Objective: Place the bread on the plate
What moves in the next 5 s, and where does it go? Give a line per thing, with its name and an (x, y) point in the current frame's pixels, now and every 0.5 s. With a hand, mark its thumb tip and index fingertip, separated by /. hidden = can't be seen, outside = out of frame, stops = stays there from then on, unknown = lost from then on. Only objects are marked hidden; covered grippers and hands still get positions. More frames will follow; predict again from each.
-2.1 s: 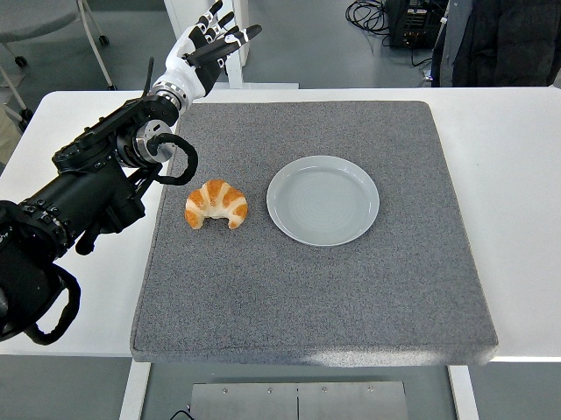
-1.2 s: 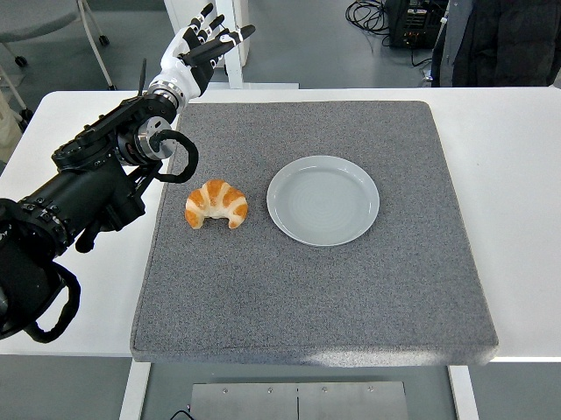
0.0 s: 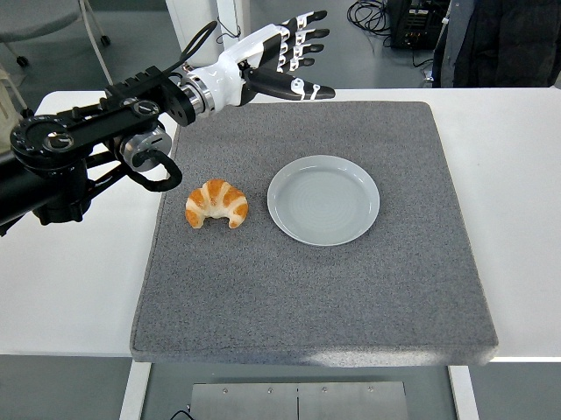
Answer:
croissant: (216, 203) (216, 203) (216, 203) (216, 203) (216, 203) (216, 203) (217, 200) (221, 197) (227, 143) (257, 69) (311, 42)
white and black robot hand: (334, 93)/(326, 13) (278, 156)/(300, 69) (247, 191)/(283, 106) (220, 221)/(258, 144) (205, 228)/(240, 157) (213, 225)/(244, 155) (229, 220)/(257, 157) (236, 211)/(252, 188) (242, 158)/(261, 135) (273, 90)/(298, 66) (327, 66)/(357, 42)

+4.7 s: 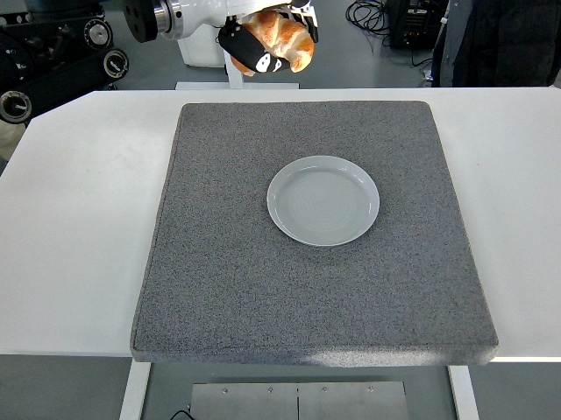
croissant: (273, 41) (336, 43) (375, 75) (360, 122) (343, 164) (320, 188) (309, 193) stops
white and black robot hand: (289, 65)/(316, 39) (352, 68)/(384, 43) (389, 99)/(421, 77) (373, 142)/(401, 124) (354, 180)/(379, 165) (330, 202)/(353, 187) (319, 207)/(341, 192) (320, 213)/(356, 181) (338, 192)/(397, 128) (369, 106)/(419, 7) (336, 54)/(346, 2)

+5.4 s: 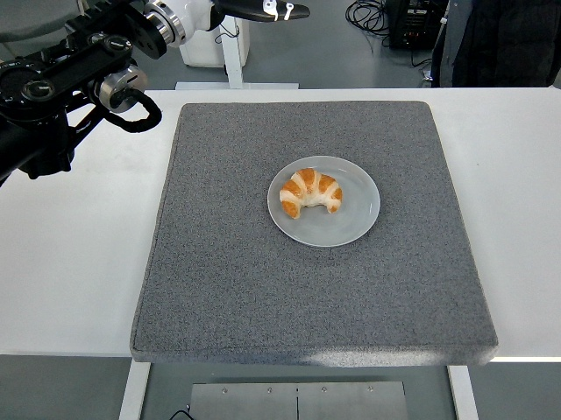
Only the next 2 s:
white and black robot hand: (309, 12)/(285, 0) (300, 27)/(266, 0) (274, 37)/(238, 7) (247, 45)/(213, 25) (244, 55)/(211, 37)

